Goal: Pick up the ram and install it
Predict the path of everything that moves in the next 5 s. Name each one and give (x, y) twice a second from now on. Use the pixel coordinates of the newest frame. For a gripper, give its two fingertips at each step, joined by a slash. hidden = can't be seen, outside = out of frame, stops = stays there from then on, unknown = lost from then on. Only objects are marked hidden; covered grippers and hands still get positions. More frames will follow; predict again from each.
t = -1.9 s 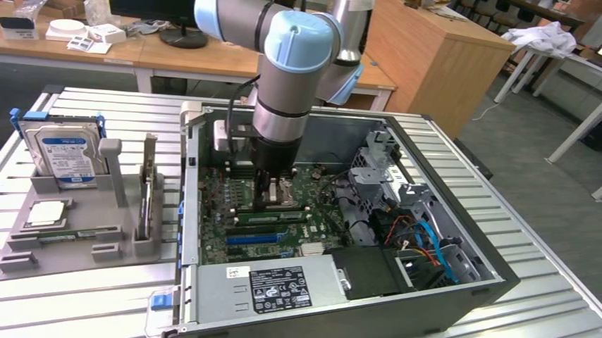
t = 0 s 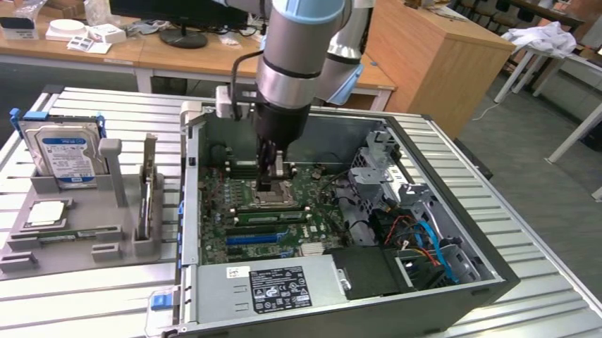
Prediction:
gripper: (262, 190)/(262, 190) (263, 184)/(263, 184) (264, 179)/(264, 180) (265, 176)/(265, 176) (265, 173)/(265, 174) (266, 172)/(266, 172) (266, 172)/(266, 172) (266, 172)/(266, 172) (269, 172)/(269, 172) (272, 172)/(272, 172) (275, 172)/(276, 172)

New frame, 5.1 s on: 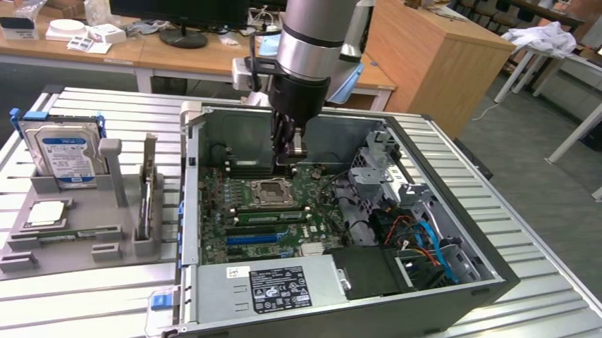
gripper: (276, 172)/(276, 172) (279, 172)/(279, 172) (282, 172)/(282, 172) (284, 172)/(284, 172) (287, 172)/(287, 172) stops

